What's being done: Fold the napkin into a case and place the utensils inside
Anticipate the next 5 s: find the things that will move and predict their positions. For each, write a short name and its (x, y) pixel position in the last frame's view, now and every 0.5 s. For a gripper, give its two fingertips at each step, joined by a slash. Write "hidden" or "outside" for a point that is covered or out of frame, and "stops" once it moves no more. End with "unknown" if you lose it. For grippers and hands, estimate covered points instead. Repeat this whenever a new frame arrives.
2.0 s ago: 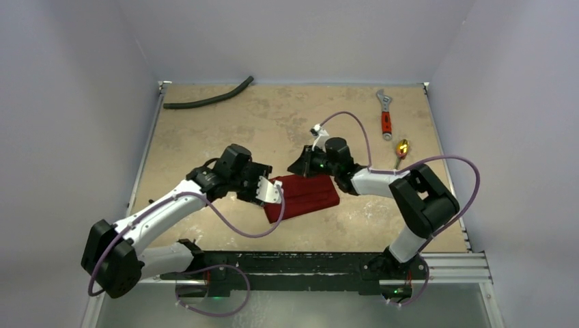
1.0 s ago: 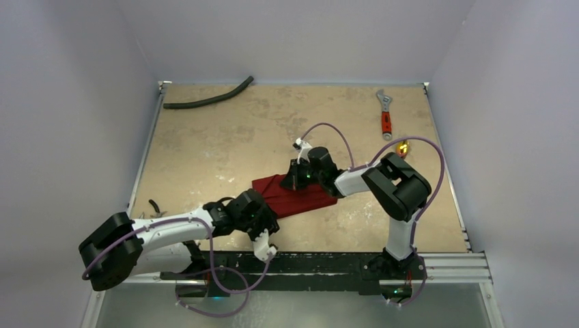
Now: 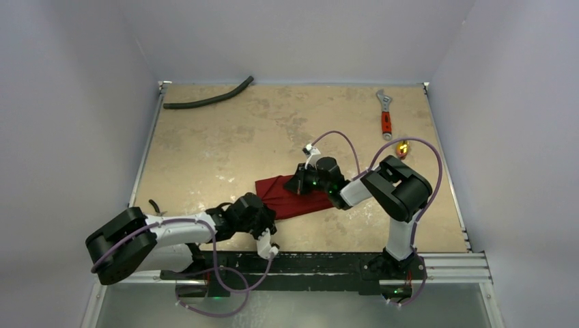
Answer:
robot's left gripper: (276, 213)/(274, 215) (277, 207)/(277, 208) (276, 208)/(275, 209) (275, 207)/(274, 208) (276, 204)/(276, 205) (274, 205)/(274, 207) (273, 206)/(272, 207) (272, 197)/(269, 206) (262, 184)/(262, 193) (269, 179)/(270, 188) (269, 183)/(270, 190)
robot's right gripper: (284, 185)/(284, 185) (284, 185)/(284, 185) (291, 196)/(298, 188) (289, 220)/(296, 204) (278, 220)/(287, 199) (276, 213)/(280, 204) (276, 211)/(279, 205) (277, 208)/(277, 208) stops

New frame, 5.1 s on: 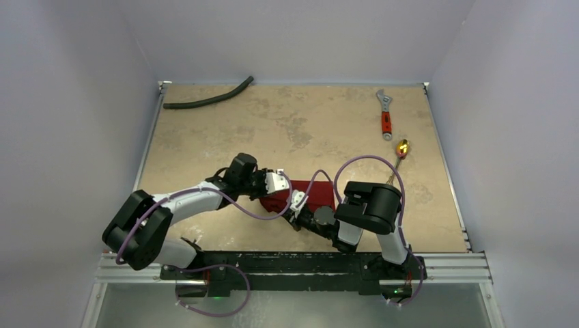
robot's left gripper: (269, 183)/(270, 190) (268, 188)/(268, 189) (269, 188)/(269, 189) (268, 190)/(268, 191) (267, 195)/(267, 196) (266, 197)/(266, 198) (267, 195)/(267, 196) (267, 194)/(267, 195) (267, 193)/(267, 194) (267, 193)/(267, 197) (273, 200)/(273, 203)

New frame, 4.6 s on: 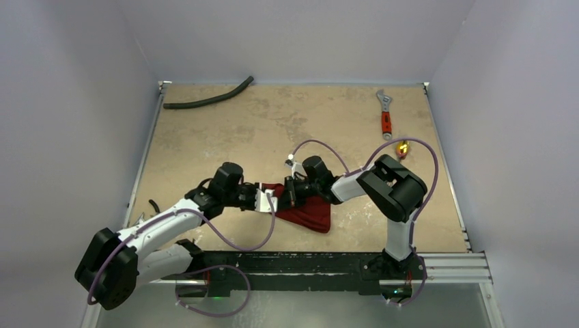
robot's left gripper: (269, 195)/(268, 200) (273, 198)/(273, 200) (272, 201)/(272, 203) (272, 202)/(272, 204) (272, 202)/(272, 203) (271, 198)/(271, 202) (275, 185)/(275, 191) (271, 189)/(272, 199) (268, 190)/(269, 197) (268, 195)/(268, 196) (269, 190)/(269, 191)

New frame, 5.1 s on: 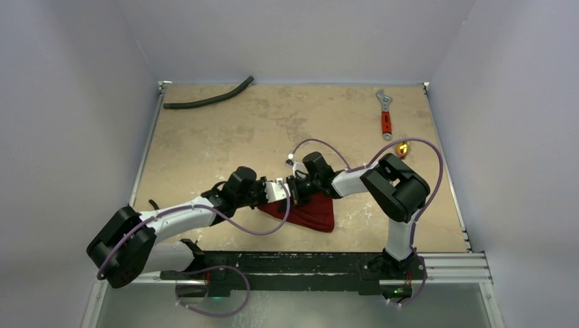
dark red cloth napkin: (300, 207) (302, 206) (303, 205) (303, 205) (302, 204) (299, 202) (297, 201) (294, 201) (292, 202) stops
robot's left gripper: (270, 191)/(270, 192) (268, 198)/(268, 199) (269, 195)/(269, 196) (270, 196)/(270, 197) (268, 199)/(268, 199) (268, 199)/(268, 200) (268, 205)/(267, 206) (265, 206)/(265, 206) (263, 207)/(263, 207) stops
robot's right gripper: (279, 209)/(279, 209) (277, 206)/(277, 206) (279, 205)/(279, 205) (279, 205)/(279, 205) (277, 201)/(277, 201) (275, 203)/(275, 203) (275, 203)/(275, 203) (273, 204)/(273, 204) (271, 200)/(276, 198) (298, 187)/(303, 173) (311, 211)/(313, 193)

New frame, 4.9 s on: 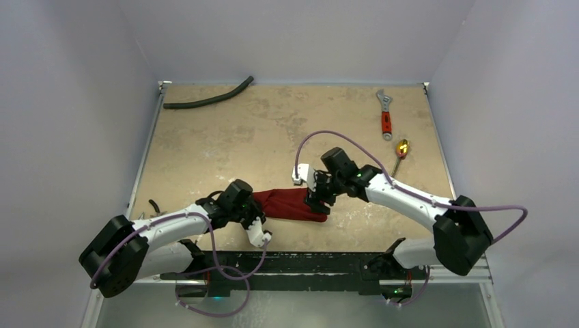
dark red cloth napkin: (289, 204) (287, 205) (286, 205) (282, 205) (278, 206) (275, 207) (273, 207) (272, 207) (268, 208) (265, 207) (262, 206)
robot's left gripper: (260, 208)/(259, 208) (258, 208)/(258, 209) (258, 208)/(257, 209) (258, 208)/(257, 209) (259, 204)/(254, 211) (255, 211)/(245, 224) (261, 193)/(258, 211) (257, 184)/(259, 192) (257, 181)/(262, 188) (266, 183)/(268, 188) (266, 186)/(268, 190)
robot's right gripper: (311, 210)/(313, 192) (314, 224)/(313, 199) (318, 225)/(317, 203) (313, 208)/(313, 204) (308, 206)/(308, 206) (307, 205)/(307, 205) (304, 205)/(304, 205) (305, 204)/(305, 203) (302, 207)/(302, 207) (299, 206)/(299, 206) (296, 205)/(296, 204)

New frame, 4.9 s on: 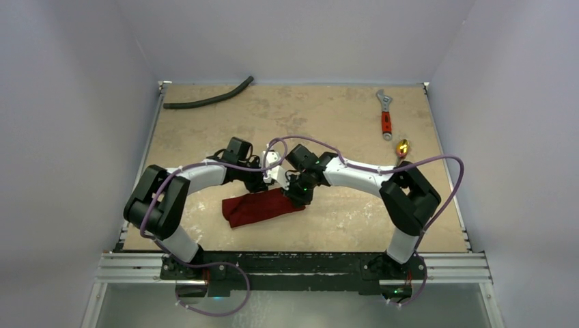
dark red cloth napkin: (262, 207) (257, 205) (252, 204) (251, 204) (255, 207) stops
robot's left gripper: (266, 185)/(268, 190) (266, 187)/(267, 189) (264, 188)/(265, 189) (262, 188)/(262, 189) (261, 189)/(261, 190) (261, 187)/(261, 188) (260, 190)/(260, 193) (266, 194)/(265, 196) (264, 199)/(264, 200) (266, 188)/(265, 190) (260, 215)/(259, 216)
robot's right gripper: (296, 204)/(296, 204) (289, 203)/(289, 203) (285, 207)/(285, 207) (283, 217)/(283, 217) (287, 218)/(287, 218) (287, 224)/(287, 224) (284, 214)/(284, 214) (285, 214)/(285, 213) (283, 213)/(283, 212) (286, 219)/(287, 218) (286, 219)/(286, 218)

